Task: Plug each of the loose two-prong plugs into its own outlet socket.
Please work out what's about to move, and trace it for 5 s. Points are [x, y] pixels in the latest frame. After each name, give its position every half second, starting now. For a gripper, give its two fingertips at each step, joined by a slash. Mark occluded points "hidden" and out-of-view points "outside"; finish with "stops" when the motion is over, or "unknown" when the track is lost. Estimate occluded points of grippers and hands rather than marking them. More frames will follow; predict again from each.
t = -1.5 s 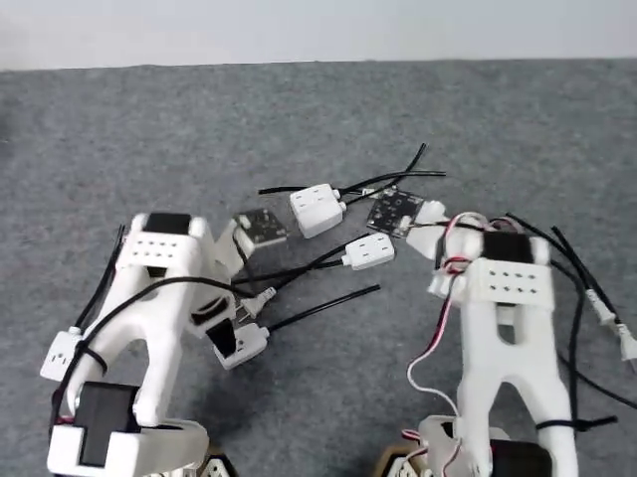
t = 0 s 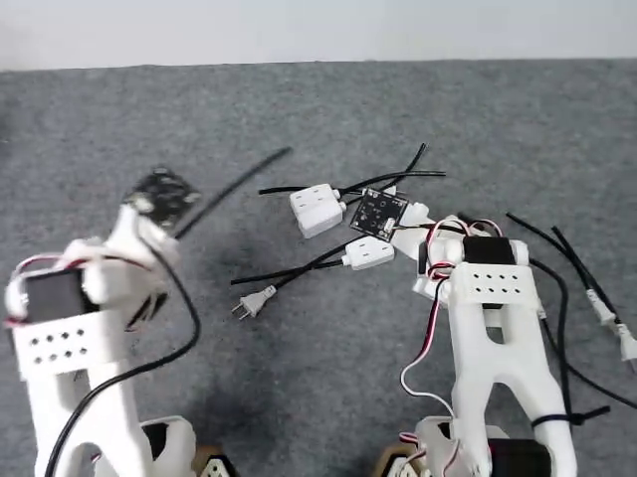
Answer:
white two-prong plug with black cord: [257, 301] [257, 301] [257, 301] [257, 301] [257, 301] [258, 304] [262, 311] [267, 289] [339, 258] [483, 265] [551, 287]
left gripper: [111, 296]/[137, 320] [63, 320]/[93, 334] [14, 344]/[48, 348] [24, 334]/[64, 357] [22, 333]/[68, 366] [22, 333]/[68, 366] [22, 333]/[68, 366] [22, 333]/[68, 366] [32, 328]/[79, 358] [80, 305]/[138, 318] [183, 287]/[242, 299]
right gripper: [434, 280]/[448, 256] [409, 262]/[430, 230] [383, 243]/[413, 204] [342, 250]/[369, 212] [294, 286]/[301, 247] [295, 297]/[294, 266] [301, 299]/[297, 286] [307, 280]/[305, 269] [374, 252]/[372, 241] [511, 272]/[517, 262] [576, 301]/[586, 291]

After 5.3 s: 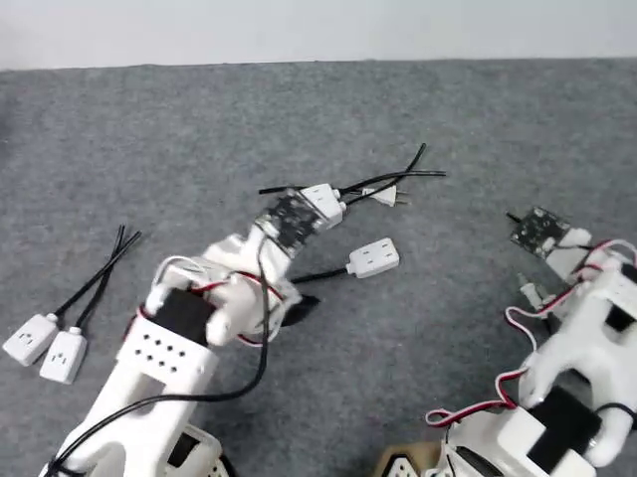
white two-prong plug with black cord: [560, 304] [519, 303] [478, 301] [469, 302] stops
white outlet socket with black cord: [373, 258] [373, 258] [373, 258] [370, 254] [366, 249] [362, 244] hidden hidden hidden [69, 312] [56, 321]
left gripper: [264, 281]/[317, 301] [300, 267]/[342, 294] [336, 253]/[367, 288] [344, 246]/[369, 279] [345, 239]/[366, 269] [328, 233]/[346, 259] [238, 224]/[260, 248] [148, 216]/[174, 237] [88, 251]/[119, 269] [55, 305]/[90, 320] [42, 318]/[85, 332]
right gripper: [581, 320]/[591, 310] [541, 323]/[550, 312] [500, 325]/[509, 315] [494, 326]/[506, 313] [498, 326]/[513, 312] [501, 325]/[520, 309] [503, 323]/[526, 306] [505, 321]/[532, 302] [515, 317]/[543, 299] [532, 314]/[559, 298] [561, 322]/[589, 306]

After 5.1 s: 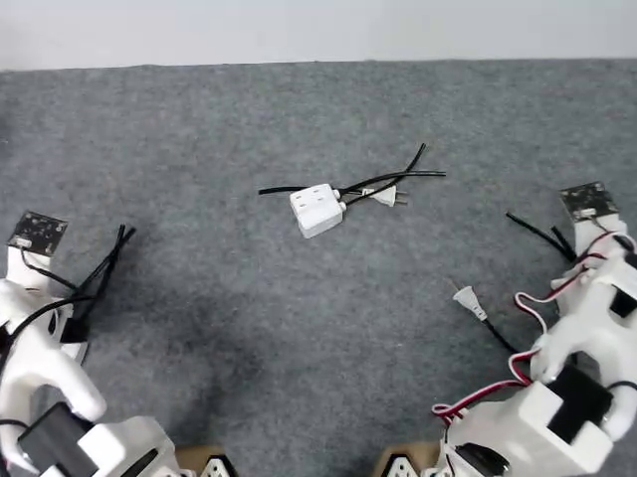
white two-prong plug with black cord: [470, 302] [470, 302] hidden hidden hidden hidden hidden [581, 324] stops
white outlet socket with black cord: [321, 219] [321, 219] [321, 219] [321, 219] [321, 219] [321, 219] [321, 219] [321, 218] [320, 216] [318, 216] [302, 212]
left gripper: [40, 320]/[84, 334] [25, 278]/[84, 286] [25, 278]/[84, 286] [35, 273]/[94, 284] [129, 239]/[186, 252] [232, 221]/[282, 242] [279, 206]/[318, 241] [296, 200]/[326, 239] [299, 196]/[317, 226] [289, 205]/[307, 238] [225, 236]/[247, 265]
right gripper: [567, 323]/[595, 307] [515, 291]/[545, 274] [473, 309]/[502, 291] [459, 313]/[486, 295] [498, 297]/[526, 282] [565, 294]/[592, 282] [559, 301]/[587, 288] [534, 296]/[562, 281] [528, 297]/[556, 282] [523, 299]/[551, 283] [512, 299]/[540, 283]

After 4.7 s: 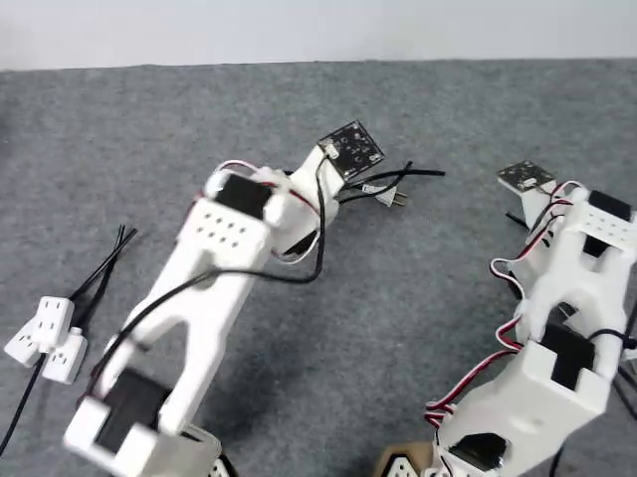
white outlet socket with black cord: [53, 322] [53, 322] [53, 322] [53, 322] hidden hidden hidden hidden [77, 304] stops
white outlet socket with black cord: [309, 202] hidden hidden hidden hidden [14, 350] stops
white outlet socket with black cord: [317, 217] [292, 210] [267, 202] [247, 197] stops
left gripper: [285, 209]/[304, 243] [184, 255]/[209, 279] [84, 301]/[115, 315] [16, 327]/[51, 334] [76, 274]/[107, 283] [135, 220]/[163, 232] [172, 193]/[192, 210] [195, 183]/[204, 207] [217, 173]/[216, 203] [220, 170]/[216, 200] [219, 168]/[212, 197]
right gripper: [521, 300]/[548, 284] [507, 298]/[535, 282] [493, 295]/[521, 279] [481, 293]/[509, 277] [477, 292]/[505, 275] [472, 291]/[500, 274] [470, 288]/[497, 271] [468, 284]/[495, 266] [466, 280]/[493, 262] [461, 278]/[488, 260] [455, 276]/[482, 259]

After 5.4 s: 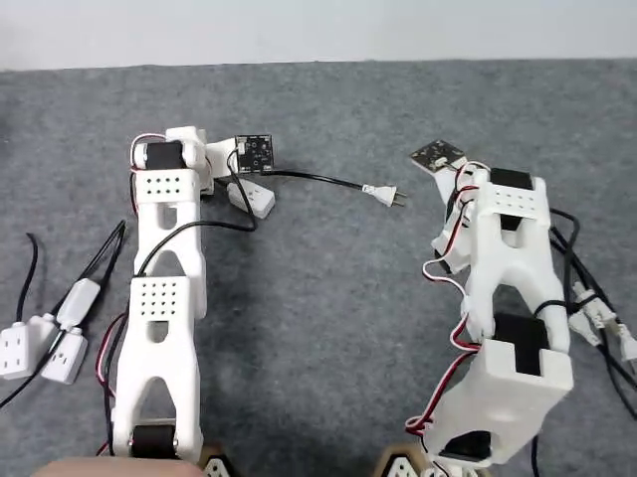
white outlet socket with black cord: [250, 197] [255, 189] [249, 174] [243, 159] hidden [239, 223] [242, 240] [246, 262] [250, 284] [281, 281] [300, 296]
left gripper: [218, 167]/[210, 194] [219, 179]/[217, 191] [217, 168]/[215, 180] [214, 156]/[213, 169] [207, 185]/[213, 196] [211, 212]/[219, 222] [216, 237]/[225, 248] [221, 263]/[231, 274] [226, 289]/[236, 301] [259, 291]/[269, 302] [265, 297]/[283, 312]
right gripper: [450, 275]/[477, 257] [449, 275]/[476, 257] [446, 274]/[473, 256] [443, 273]/[470, 255] [442, 286]/[469, 268] [444, 294]/[471, 278] [439, 296]/[467, 281] [433, 298]/[462, 283] [427, 300]/[456, 286] stops

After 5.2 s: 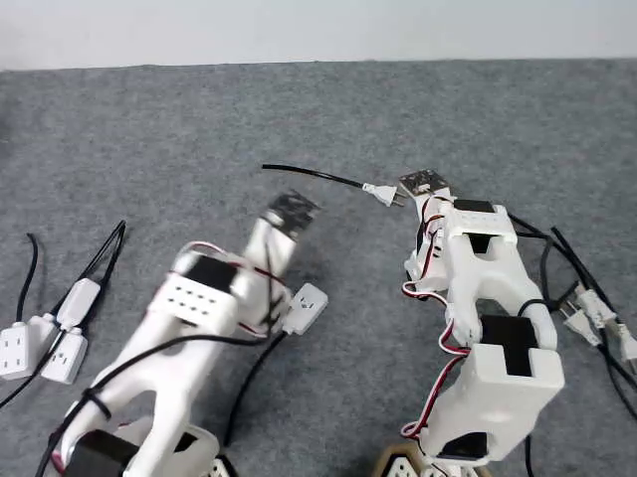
white outlet socket with black cord: [304, 309] [304, 309] [304, 309] [304, 309] [306, 311] [305, 305] [309, 301] [314, 295] [312, 306] stops
left gripper: [259, 302]/[281, 320] [271, 303]/[294, 322] [282, 303]/[307, 324] [291, 300]/[320, 323] [296, 296]/[317, 325] [302, 291]/[310, 324] [305, 289]/[312, 321] [309, 283]/[317, 314] [315, 289]/[327, 319] [312, 289]/[323, 318] [310, 288]/[318, 318]
right gripper: [426, 300]/[455, 286] [426, 300]/[455, 286] [426, 300]/[455, 286] [426, 300]/[455, 286] [426, 300]/[455, 286] [426, 300]/[455, 286] [426, 300]/[455, 286] [426, 300]/[455, 286] [426, 300]/[455, 286] [434, 297]/[463, 285] [442, 294]/[472, 283]

